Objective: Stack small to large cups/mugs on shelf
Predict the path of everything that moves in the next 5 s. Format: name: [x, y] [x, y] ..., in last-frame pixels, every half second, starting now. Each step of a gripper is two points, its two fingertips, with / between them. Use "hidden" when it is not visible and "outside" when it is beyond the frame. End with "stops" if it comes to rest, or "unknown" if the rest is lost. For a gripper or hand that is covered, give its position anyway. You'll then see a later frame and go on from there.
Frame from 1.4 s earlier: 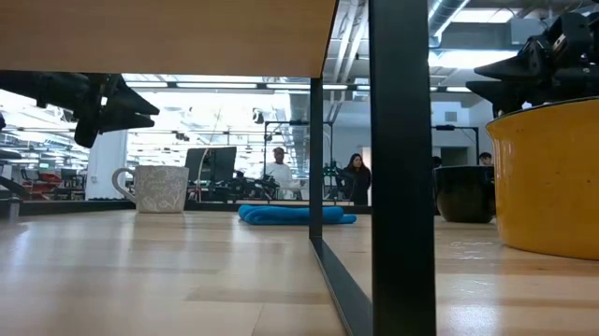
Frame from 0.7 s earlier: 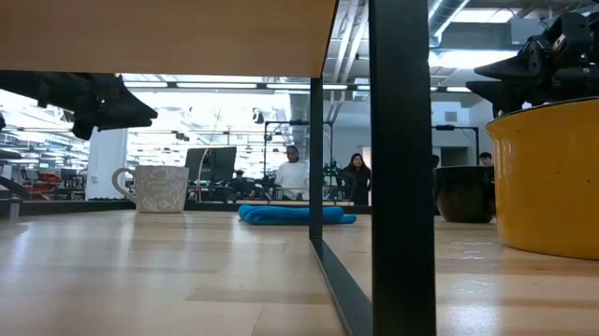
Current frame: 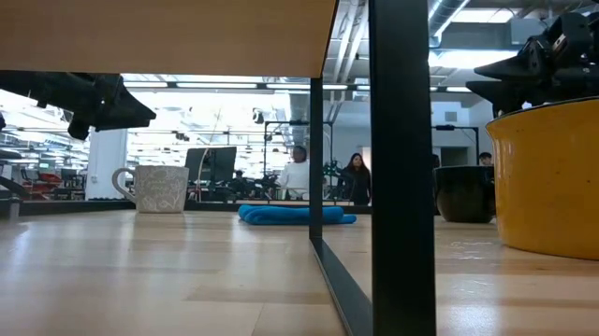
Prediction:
robot's left gripper: [148, 130]/[155, 124] [148, 130]/[155, 124] [148, 130]/[155, 124] [148, 130]/[155, 124] [149, 129]/[155, 123] [154, 107]/[160, 102] [160, 99]/[164, 93] stops
robot's right gripper: [477, 71]/[467, 86] [477, 70]/[467, 87] [468, 73]/[463, 88] [482, 23]/[475, 38] [483, 17]/[477, 33] [482, 18]/[476, 34] [477, 31]/[473, 47] [478, 30]/[473, 48] outside/[484, 11] [497, 21]/[500, 34] [528, 54]/[536, 65]

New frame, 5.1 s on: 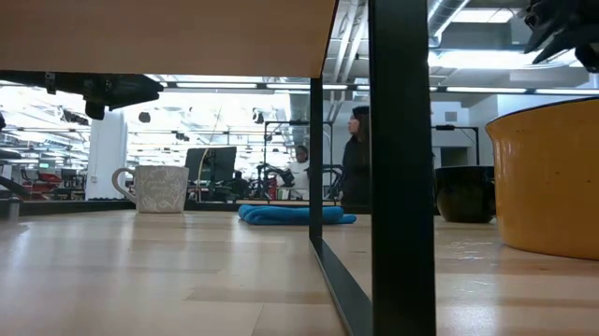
robot's left gripper: [159, 100]/[163, 94] [157, 109]/[162, 103] [157, 109]/[162, 103] [157, 109]/[162, 103] [157, 108]/[162, 103] [157, 108]/[162, 103] [156, 118]/[160, 113] [153, 126]/[158, 121] stops
robot's right gripper: [522, 55]/[530, 65] [516, 53]/[525, 64] [515, 50]/[531, 68] [507, 47]/[524, 70] [516, 52]/[536, 73] [516, 21]/[531, 51] outside/[570, 15] outside outside outside outside

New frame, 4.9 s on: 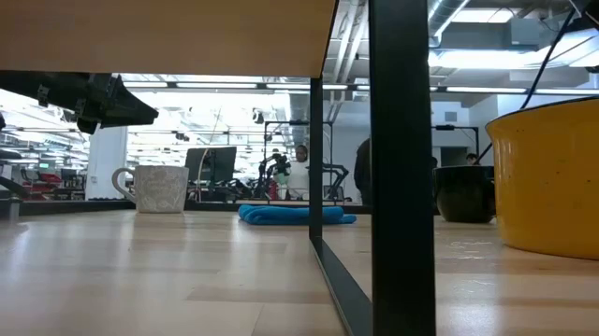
yellow mug: [565, 178] [565, 178] [558, 178] [547, 179] [523, 180] [507, 179] [496, 177] [485, 174] [465, 153] [441, 96] [398, 37]
robot's right gripper: outside outside outside outside outside [586, 183]/outside [578, 175]/[597, 182] [542, 172]/[561, 179] [520, 161]/[538, 169] [492, 84]/[507, 92] outside/[455, 11]

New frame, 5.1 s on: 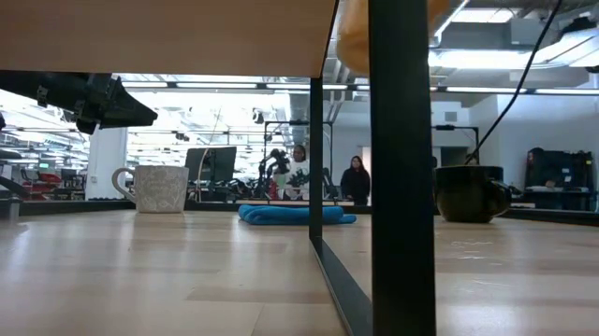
yellow mug: [388, 26] [332, 4] hidden hidden hidden hidden hidden hidden hidden hidden hidden

